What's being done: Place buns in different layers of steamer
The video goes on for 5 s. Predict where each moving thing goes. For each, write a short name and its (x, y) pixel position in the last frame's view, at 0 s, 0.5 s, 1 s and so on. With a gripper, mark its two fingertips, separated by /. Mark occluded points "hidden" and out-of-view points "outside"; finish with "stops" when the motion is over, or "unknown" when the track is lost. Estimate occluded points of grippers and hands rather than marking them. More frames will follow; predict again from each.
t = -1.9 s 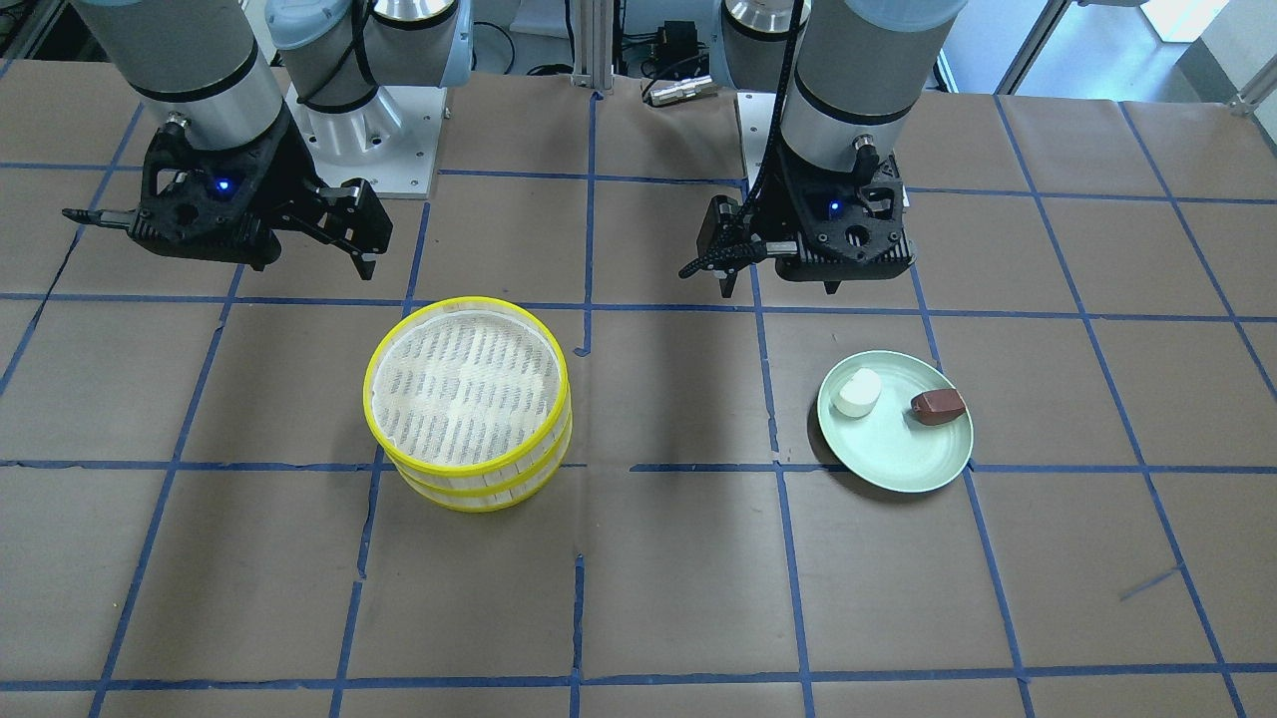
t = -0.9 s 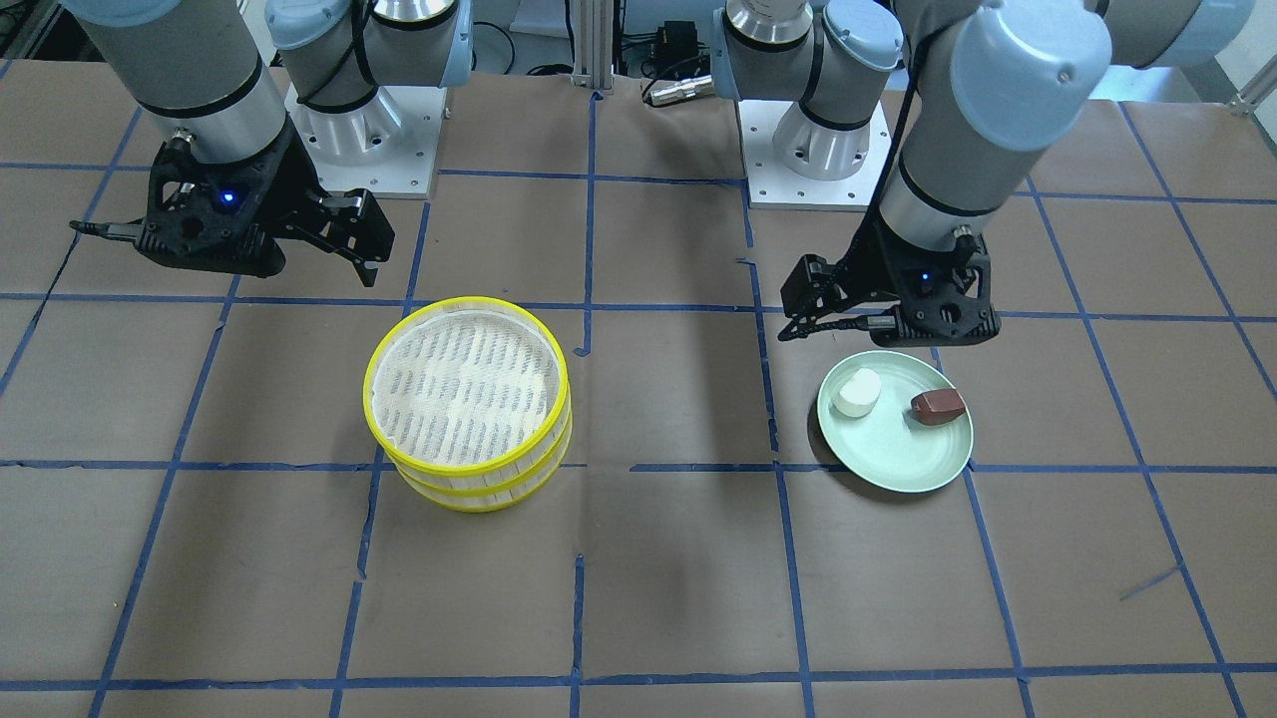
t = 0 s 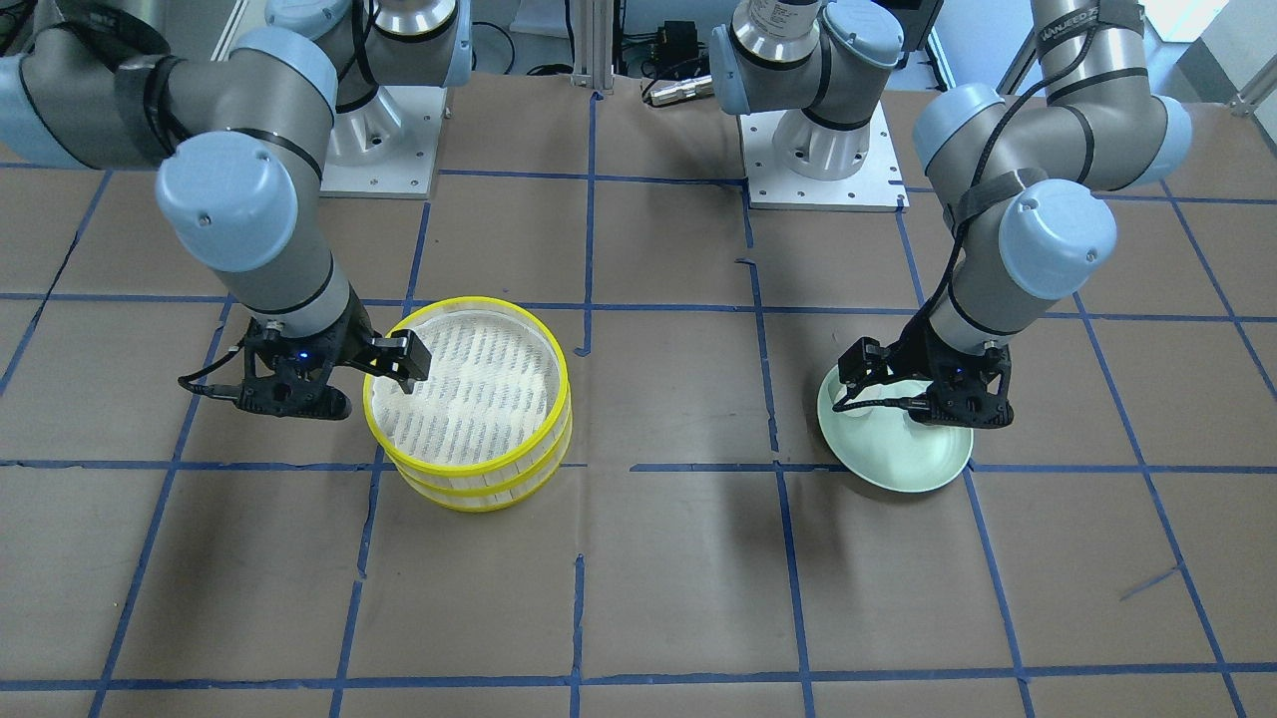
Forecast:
yellow-rimmed steamer layer: (467, 395) (467, 396) (470, 403) (451, 389) (421, 367) (396, 350) (378, 343) (361, 337) (362, 336) (366, 337) (415, 360)
robot's left gripper: (923, 399)/(850, 392) (919, 405)/(848, 400) (904, 409)/(842, 404) (886, 411)/(829, 405) (873, 408)/(823, 404) (854, 406)/(840, 405) (853, 409)/(847, 409) (698, 409)/(693, 410) (535, 434)/(519, 437) (561, 435)/(501, 445) (714, 448)/(647, 464)
robot's right gripper: (405, 382)/(322, 375) (411, 399)/(353, 395) (382, 396)/(373, 396) (355, 359)/(346, 359) (305, 334)/(296, 333) (297, 332)/(289, 331) (272, 325)/(263, 324) (255, 317)/(246, 316) (254, 314)/(245, 314) (259, 314)/(250, 314) (301, 327)/(292, 326)

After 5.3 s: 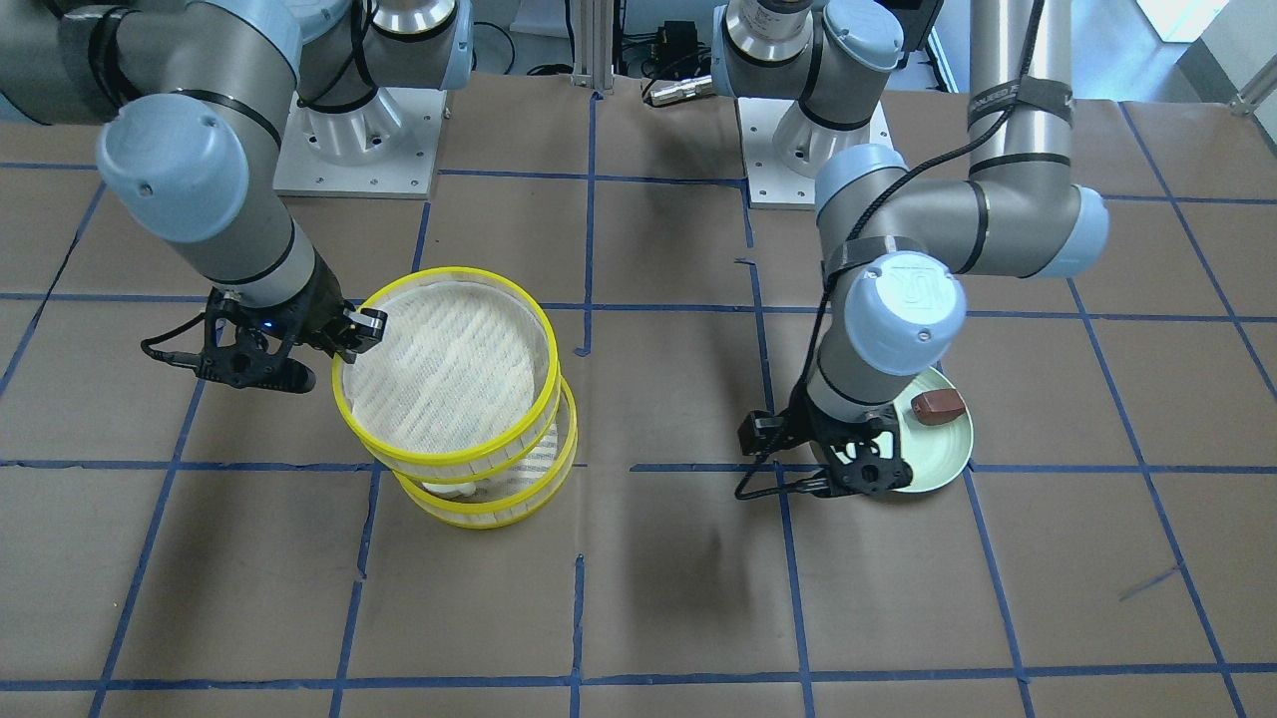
yellow-rimmed steamer layer: (447, 375) (459, 387) (466, 398) (469, 405) stops
brown bun: (938, 407) (938, 407) (938, 407) (938, 407) (938, 407) (938, 407) (938, 407) (938, 407) (939, 408) (890, 402) (749, 384)
robot's left gripper: (825, 444)/(755, 454) (921, 416)/(852, 417) (926, 411)/(858, 409) (927, 410)/(858, 408) (926, 410)/(858, 408) (926, 410)/(858, 408) (925, 404)/(860, 402) (939, 394)/(880, 390) (943, 397)/(905, 396) (934, 401)/(928, 401) (857, 388)/(852, 389)
robot's right gripper: (347, 350)/(339, 349) (371, 368)/(364, 367) (371, 377)/(364, 376) (373, 385)/(365, 384) (374, 386)/(367, 385) (380, 387)/(371, 385) (403, 383)/(343, 376) (375, 351)/(291, 339) (334, 339)/(249, 323) (325, 336)/(239, 319) (304, 321)/(217, 304)

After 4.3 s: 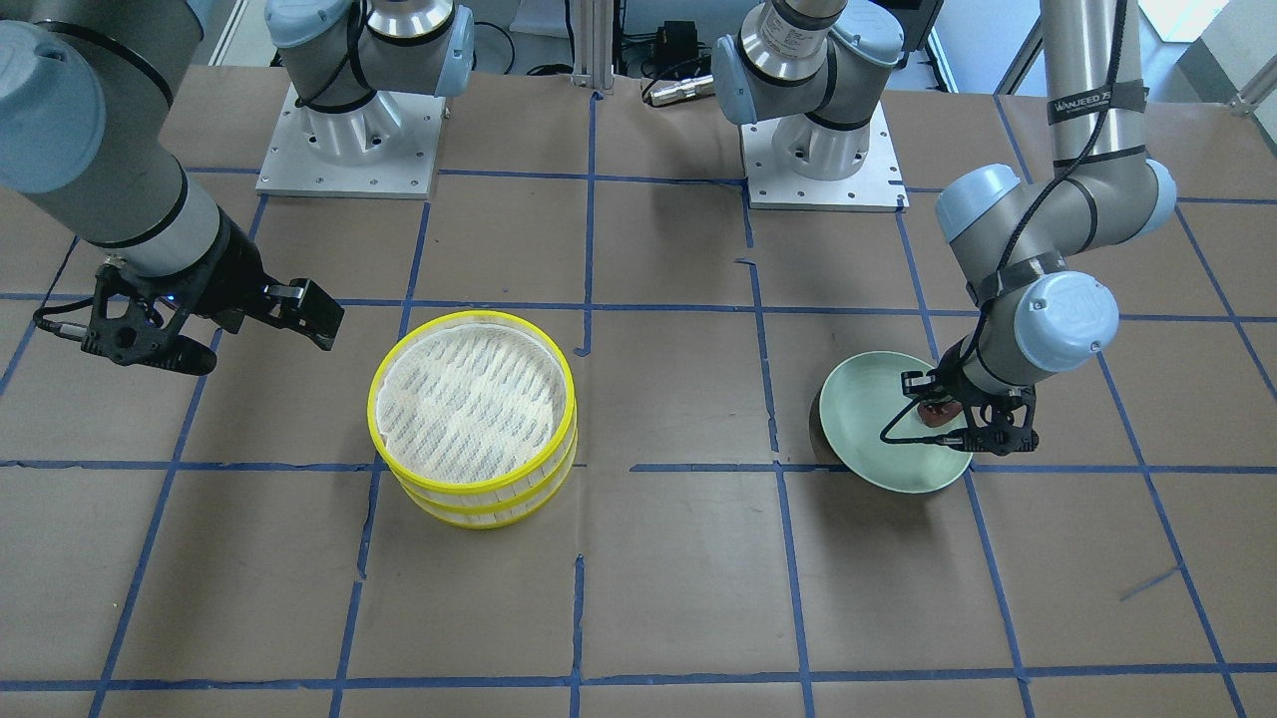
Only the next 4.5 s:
brown bun: (940, 409) (799, 391) (658, 373) (570, 367) (505, 367) (447, 367) stops
robot's left gripper: (932, 400)/(924, 400) (909, 396)/(904, 396) (691, 361)/(687, 361) (497, 334)/(491, 335) (533, 334)/(482, 342) (766, 265)/(677, 278) (921, 248)/(823, 252) (949, 258)/(851, 258) stops
robot's right gripper: (326, 337)/(241, 321) (315, 327)/(229, 310) (297, 311)/(207, 294) (298, 298)/(207, 280) (297, 287)/(204, 272) (291, 285)/(196, 271) (289, 286)/(194, 272) (288, 289)/(192, 275) (293, 284)/(195, 275) (318, 276)/(219, 274)

